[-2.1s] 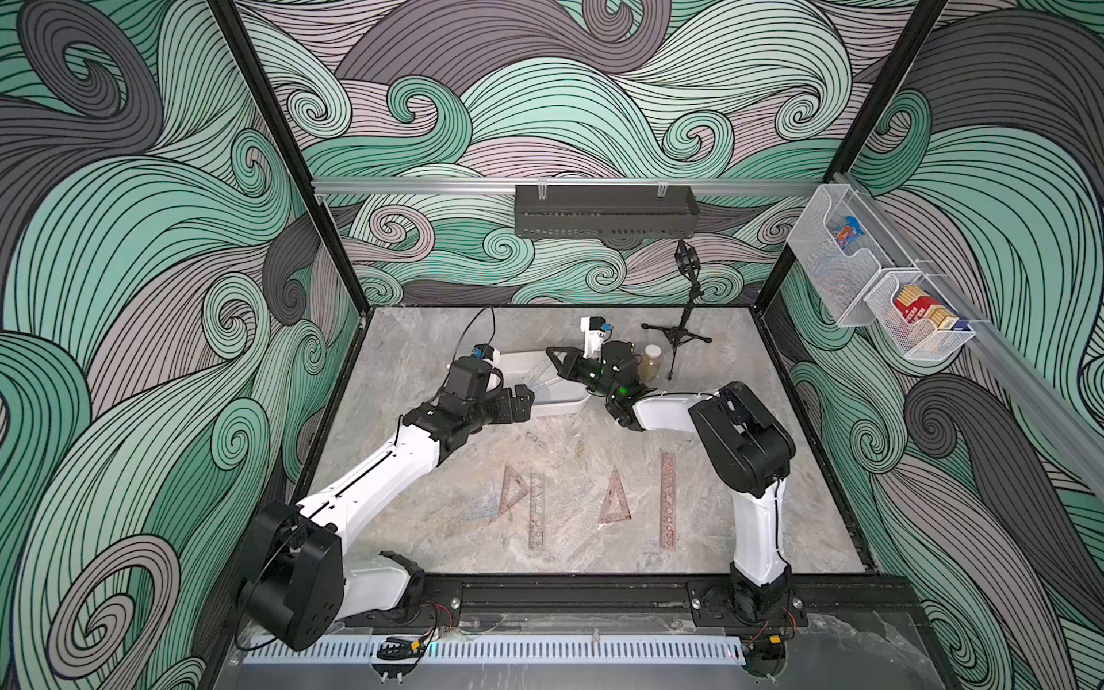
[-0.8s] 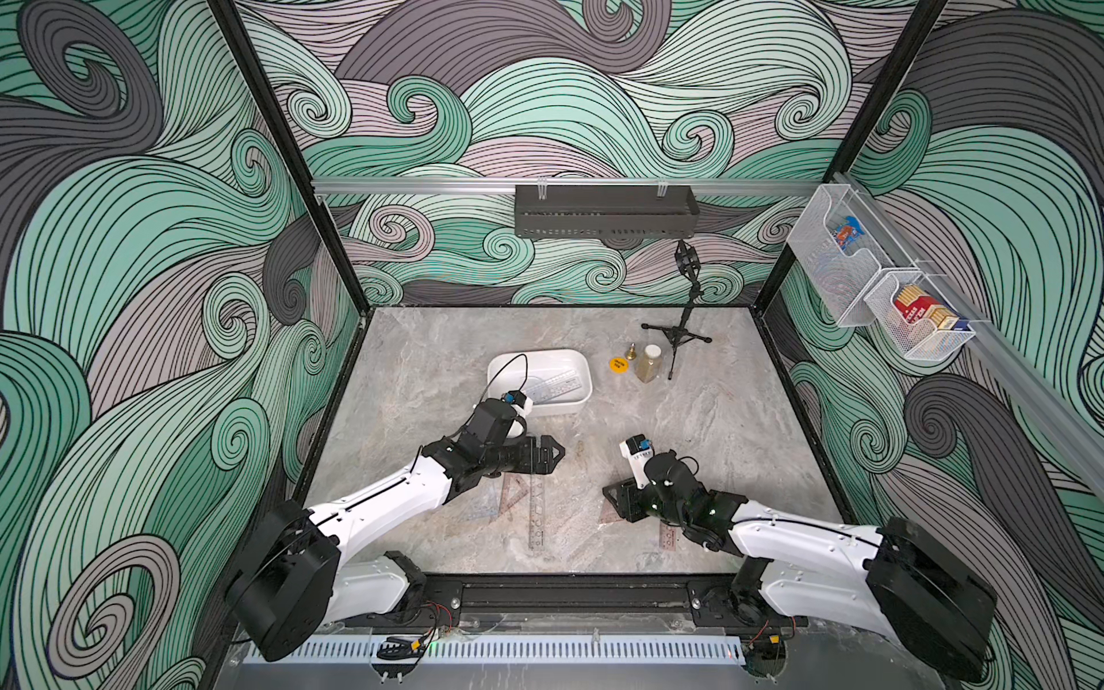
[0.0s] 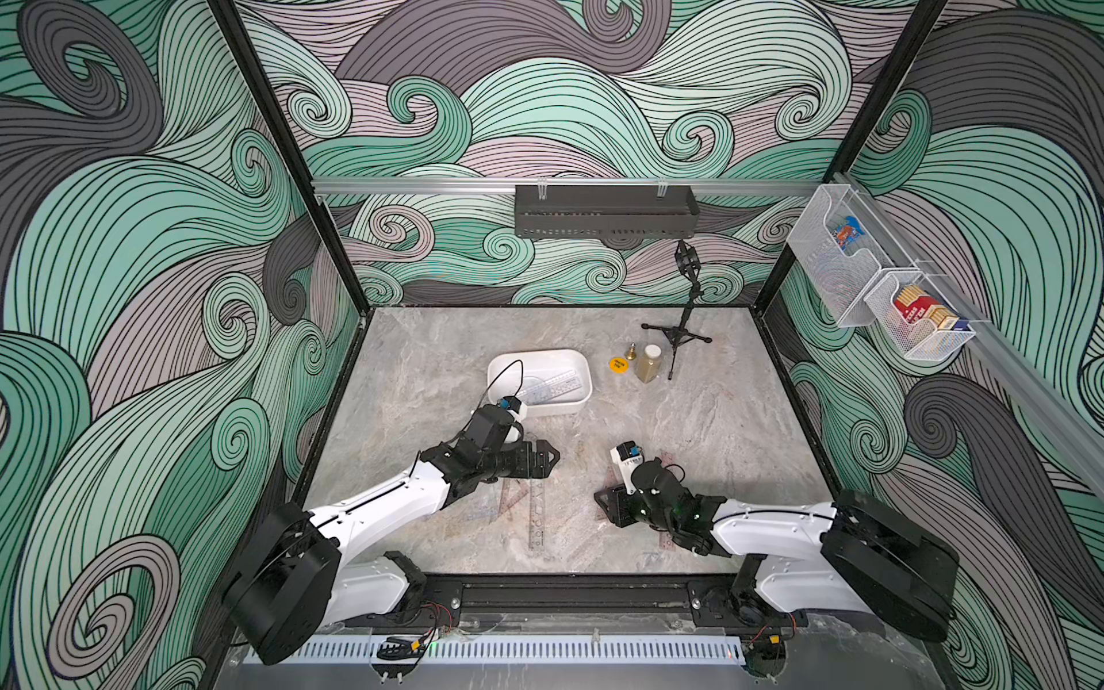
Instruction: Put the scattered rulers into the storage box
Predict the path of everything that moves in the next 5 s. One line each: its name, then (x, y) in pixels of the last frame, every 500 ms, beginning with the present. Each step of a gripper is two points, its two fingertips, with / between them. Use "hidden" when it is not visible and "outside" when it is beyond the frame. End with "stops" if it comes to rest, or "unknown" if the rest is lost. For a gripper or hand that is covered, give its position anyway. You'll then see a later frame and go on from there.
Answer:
pink triangle ruler: (609, 499) (586, 485) (588, 483) (588, 483) (588, 483) (588, 483) (588, 483) (588, 483) (589, 482) (590, 481) (592, 462)
robot's left gripper: (522, 456)/(558, 456) (519, 456)/(556, 456) (520, 460)/(557, 459) (520, 463)/(557, 462) (532, 466)/(560, 464) (536, 468)/(564, 465) (536, 468)/(564, 465) (541, 468)/(569, 464) (547, 472)/(572, 467) (556, 470)/(571, 467) (567, 469)/(569, 469)
robot's right gripper: (595, 498)/(609, 493) (571, 488)/(584, 478) (570, 507)/(580, 497) (584, 507)/(595, 499) (599, 482)/(603, 481) (601, 484)/(605, 483) stops

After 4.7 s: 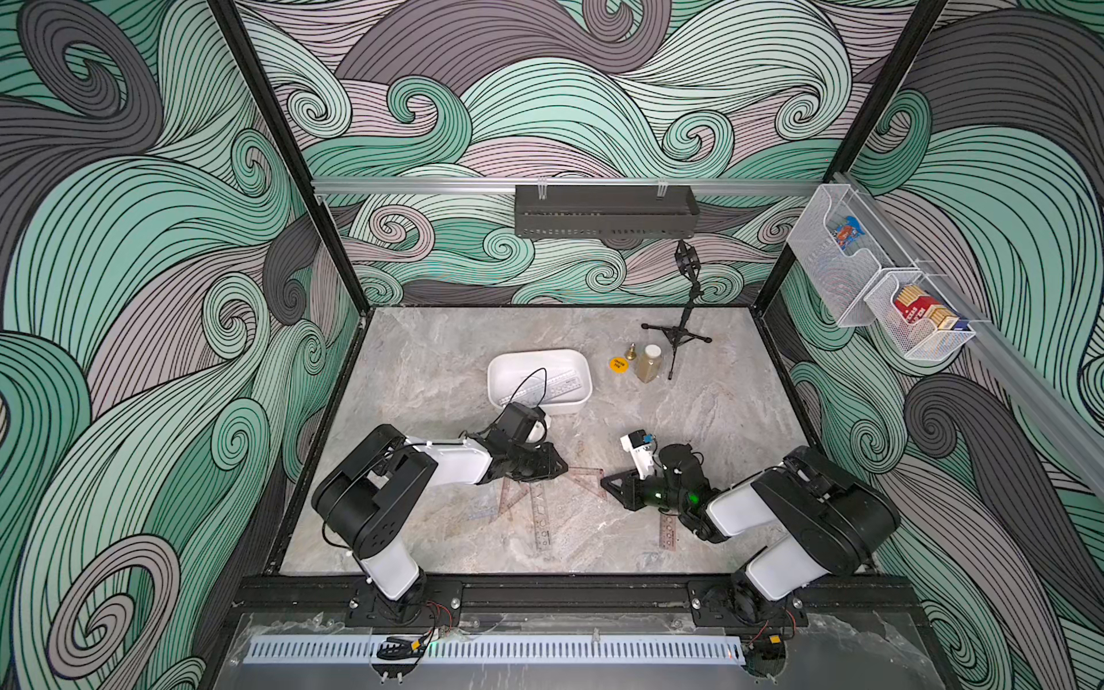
pink triangle ruler: (590, 481) (592, 452) (593, 431) (592, 417) (565, 394) (535, 378) (530, 386) stops
pink straight ruler: (668, 500) (668, 500) (668, 500) (668, 500) (668, 500) (668, 500) (668, 500) (668, 500) (668, 500) (667, 500) (644, 496)
robot's left gripper: (559, 471)/(567, 469) (571, 457)/(572, 457) (571, 423)/(572, 422) (567, 420)/(567, 419) (527, 411)/(545, 404) (507, 416)/(530, 410) (505, 418)/(529, 413) (507, 419)/(531, 414) (545, 445)/(569, 443) stops
robot's right gripper: (601, 484)/(604, 483) (610, 463)/(619, 462) (614, 437)/(616, 441) (612, 425)/(612, 425) (590, 375)/(590, 375) (543, 373)/(543, 373) (534, 375)/(539, 375) (544, 364)/(558, 363) (645, 468)/(670, 473) (658, 487)/(679, 494) (631, 479)/(650, 483)

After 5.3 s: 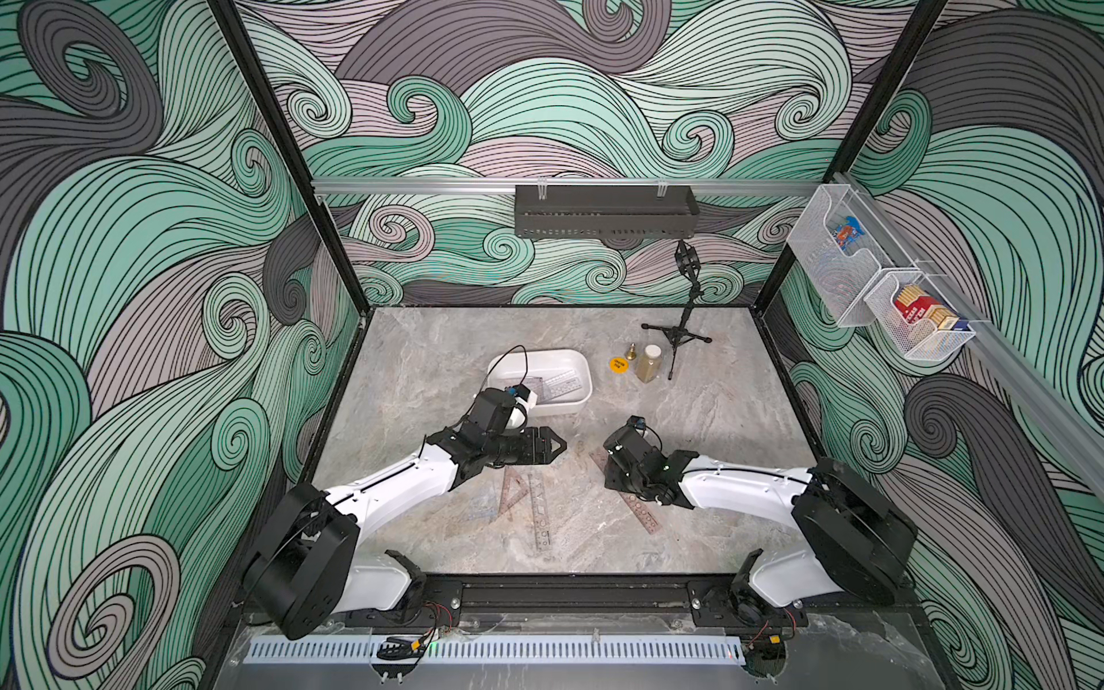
pink straight ruler: (626, 492) (624, 493) (605, 492) (589, 484) (588, 483) (588, 483) (588, 483) (588, 483) (590, 481) (588, 480) (597, 424)
robot's left gripper: (539, 448)/(564, 446) (539, 452)/(564, 450) (541, 452)/(563, 450) (549, 456)/(566, 454) (580, 477)/(585, 476) (585, 479)/(589, 478) (583, 482)/(588, 481) (585, 481)/(588, 481) (585, 482)/(587, 481) (581, 482)/(587, 481) (571, 452)/(587, 448)
robot's right gripper: (606, 471)/(625, 474) (623, 501)/(642, 504) (605, 504)/(619, 506) (584, 496)/(597, 496) (601, 472)/(609, 473) (601, 475)/(608, 476) (601, 475)/(608, 476) (596, 478)/(605, 481) (590, 478)/(596, 481) (591, 482)/(592, 482) (600, 422)/(601, 423)

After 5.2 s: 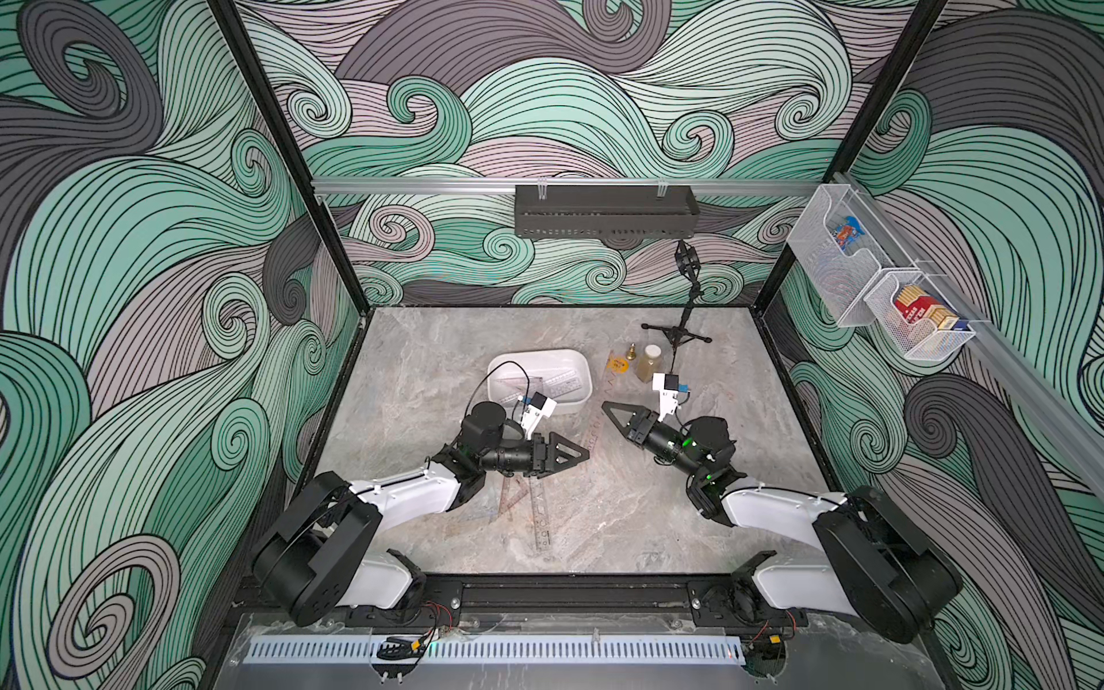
pink straight ruler: (600, 402) (592, 396) (585, 398) (583, 402) (581, 402) (542, 375) (529, 372) (526, 378) (530, 383) (537, 386) (538, 388)
robot's left gripper: (576, 462)/(587, 456) (581, 453)/(584, 451) (581, 451)/(582, 451) (576, 456)/(576, 456) (571, 458)/(573, 458) (495, 406)/(520, 399) (481, 417)/(509, 411) (481, 417)/(509, 411) (481, 419)/(509, 412) (483, 420)/(510, 413) (480, 435)/(507, 427)
robot's right gripper: (603, 405)/(603, 406) (590, 403)/(591, 403) (590, 399)/(591, 401) (594, 365)/(595, 368) (593, 363)/(593, 364) (592, 314)/(593, 315) (554, 332)/(556, 333) (546, 339)/(550, 340) (546, 352)/(552, 355) (563, 334)/(579, 340) (525, 490)/(547, 474)

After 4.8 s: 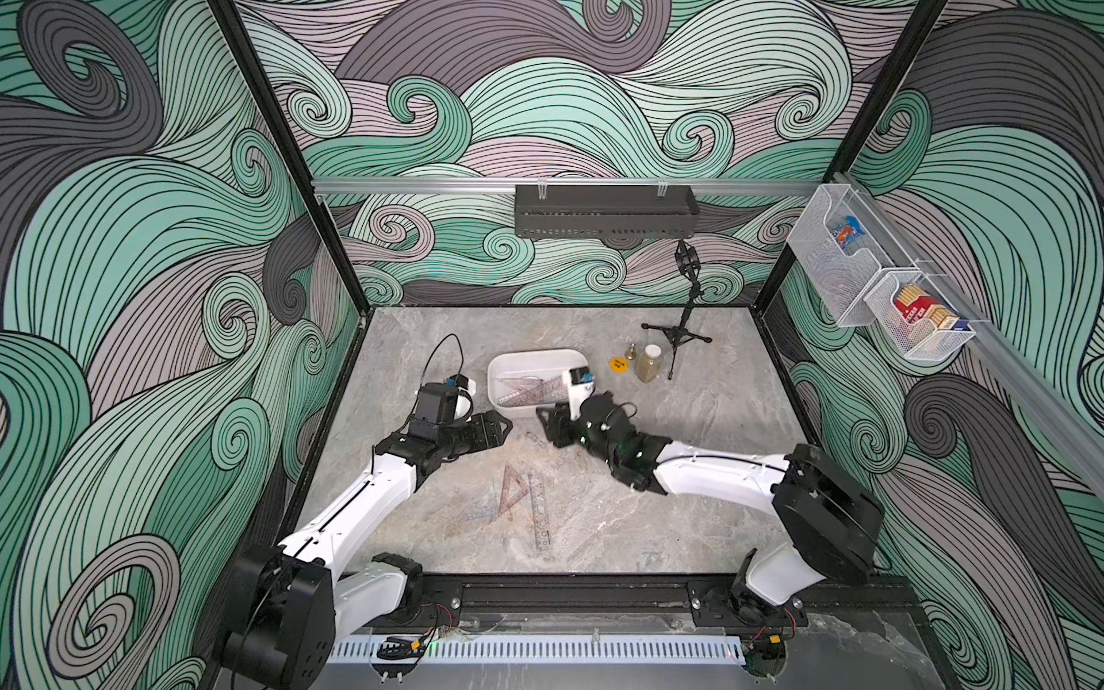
clear straight ruler: (540, 511) (540, 511) (547, 509) (552, 507) (555, 507) (561, 507) stops
robot's left gripper: (484, 432)/(510, 424) (478, 434)/(505, 425) (480, 437)/(507, 427) (486, 441)/(512, 431) (487, 442)/(513, 432) (497, 452)/(517, 443) (550, 490)/(556, 489) stops
robot's right gripper: (538, 409)/(557, 405) (527, 511)/(554, 487) (541, 495)/(564, 480) (533, 498)/(556, 475) (531, 535)/(557, 501) (541, 527)/(565, 498) (589, 485)/(599, 481) (576, 490)/(584, 487) (571, 492)/(579, 489) (564, 492)/(573, 491) (564, 489)/(568, 489)

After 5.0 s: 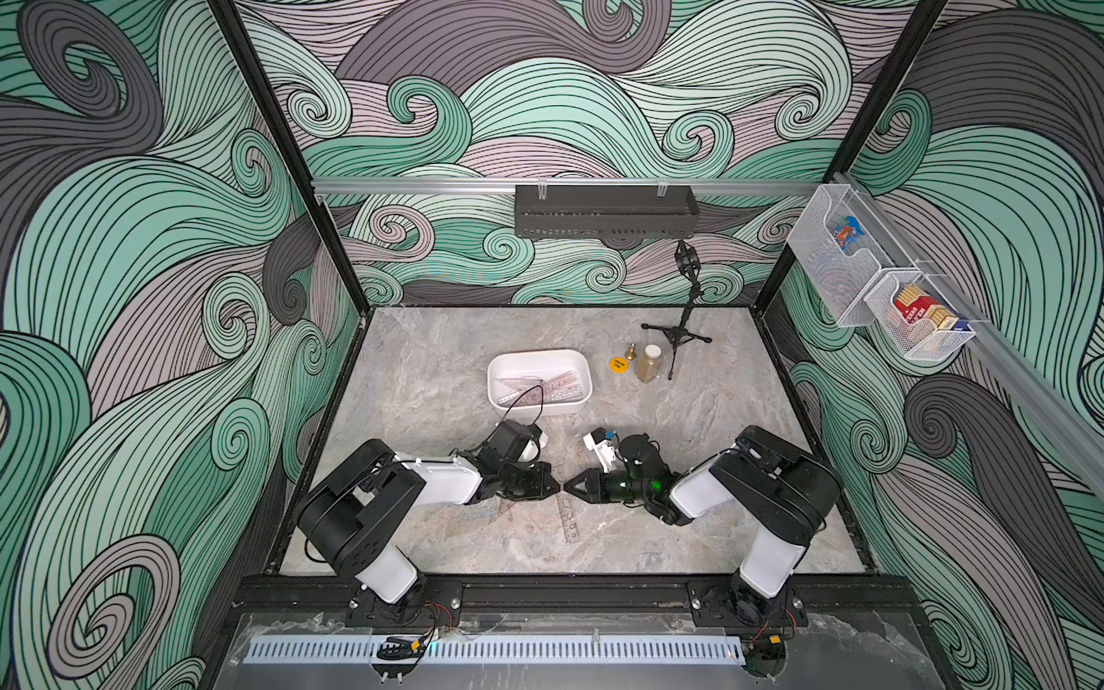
clear straight ruler: (566, 505) (568, 504) (560, 436) (552, 369) (547, 366) (538, 369) (536, 369) (537, 366) (539, 363) (533, 365) (519, 369)
robot's left gripper: (556, 490)/(558, 490) (555, 489)/(557, 489) (525, 424)/(532, 423) (492, 418)/(502, 414) (517, 402)/(528, 388) (522, 391)/(528, 381) (528, 382)/(530, 379) (529, 380)/(529, 379) (527, 386)/(528, 385) (474, 402)/(499, 393) (460, 420)/(490, 409)
robot's right gripper: (564, 489)/(568, 489) (564, 492)/(565, 492) (560, 421)/(561, 422) (573, 344)/(574, 345) (563, 346)/(563, 347) (553, 347)/(553, 348) (548, 348)/(548, 349) (547, 337)/(550, 342) (555, 330)/(555, 331) (575, 312)/(576, 313) (548, 339)/(549, 340)

